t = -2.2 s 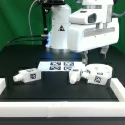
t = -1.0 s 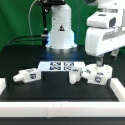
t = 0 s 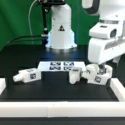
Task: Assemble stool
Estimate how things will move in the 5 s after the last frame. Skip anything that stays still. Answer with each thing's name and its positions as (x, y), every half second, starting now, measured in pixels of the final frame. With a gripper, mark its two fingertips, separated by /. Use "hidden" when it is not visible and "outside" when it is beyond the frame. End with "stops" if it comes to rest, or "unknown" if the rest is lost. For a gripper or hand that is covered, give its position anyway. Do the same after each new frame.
round white stool seat: (99, 71) (99, 71) (99, 71) (99, 71) (99, 71) (100, 71) (100, 66) (98, 56) (97, 67) (96, 75) (97, 86)
gripper: (104, 73)/(114, 68) (104, 68)/(114, 64) (102, 62)/(113, 59) (101, 65)/(112, 61) (101, 69)/(112, 66) (103, 70)/(110, 68) (102, 62)/(107, 60) (100, 55)/(105, 54) (98, 65)/(102, 62) (97, 73)/(101, 69) (98, 85)/(102, 80)

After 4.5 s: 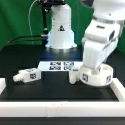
round white stool seat: (96, 75) (97, 86) (98, 93) (100, 94) (101, 96) (102, 96) stops
white stool leg: hidden hidden hidden hidden hidden (96, 78) (96, 78) (96, 78) (96, 78) (98, 76) (100, 72)
gripper: (97, 73)/(101, 69) (98, 85)/(102, 80) (101, 94)/(105, 88) (103, 96)/(107, 89) (103, 86)/(109, 76) (101, 76)/(108, 68) (97, 71)/(103, 64) (97, 75)/(102, 69) (95, 83)/(100, 76) (97, 81)/(99, 78) (97, 73)/(103, 71)

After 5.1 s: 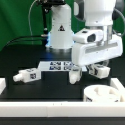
white stool leg: (100, 71) (101, 71) (101, 72) (101, 72) (101, 72) (101, 72) (101, 72) (101, 72) (103, 66) (104, 62) (106, 64)
gripper: (96, 74)/(102, 72) (96, 73)/(105, 72) (96, 74)/(107, 74) (90, 69)/(108, 69) (91, 72)/(110, 71) (93, 74)/(111, 73) (92, 74)/(110, 74) (93, 72)/(108, 74) (97, 66)/(106, 67) (99, 64)/(110, 64) (103, 61)/(114, 60)

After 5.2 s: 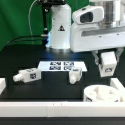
white stool leg: (108, 64) (106, 62) (102, 71) (108, 76) (111, 80) (111, 84) (108, 83) (111, 83) (109, 83) (109, 83) (113, 84)
gripper: (101, 64)/(113, 62) (99, 60)/(112, 58) (94, 67)/(107, 66) (104, 73)/(116, 72) (106, 76)/(117, 76) (104, 80)/(115, 79) (102, 81)/(116, 79) (105, 81)/outside (95, 83)/(120, 79) (99, 80)/(124, 78) (105, 79)/(118, 79)

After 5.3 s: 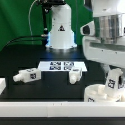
white stool leg: (115, 85) (115, 85) (116, 85) (117, 85) (117, 85) (117, 85) (117, 85) (118, 85) (118, 85) (118, 86) (116, 85)
gripper: (110, 79)/(121, 82) (115, 79)/(121, 83) (118, 79)/(120, 84) (115, 74)/outside (110, 74)/outside (106, 77)/outside (115, 76)/outside (119, 88)/(121, 79) (117, 85)/(121, 81) (114, 84)/outside (111, 82)/(124, 84)

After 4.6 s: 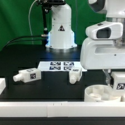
round white stool seat: (103, 96) (103, 96) (102, 96) (102, 96) stops
white stool leg: (118, 86) (116, 85) (114, 85) (112, 85) (110, 85) (110, 85) (111, 85) (111, 85) (111, 85) (110, 85) (112, 85)
gripper: (113, 84)/outside (111, 82)/(124, 84) (110, 82)/(120, 85) (116, 81)/(115, 85) (110, 73)/(123, 77) (104, 73)/outside (101, 71)/outside (104, 73)/(121, 68) (106, 79)/(117, 72) (109, 83)/(116, 79) (108, 82)/(120, 81)

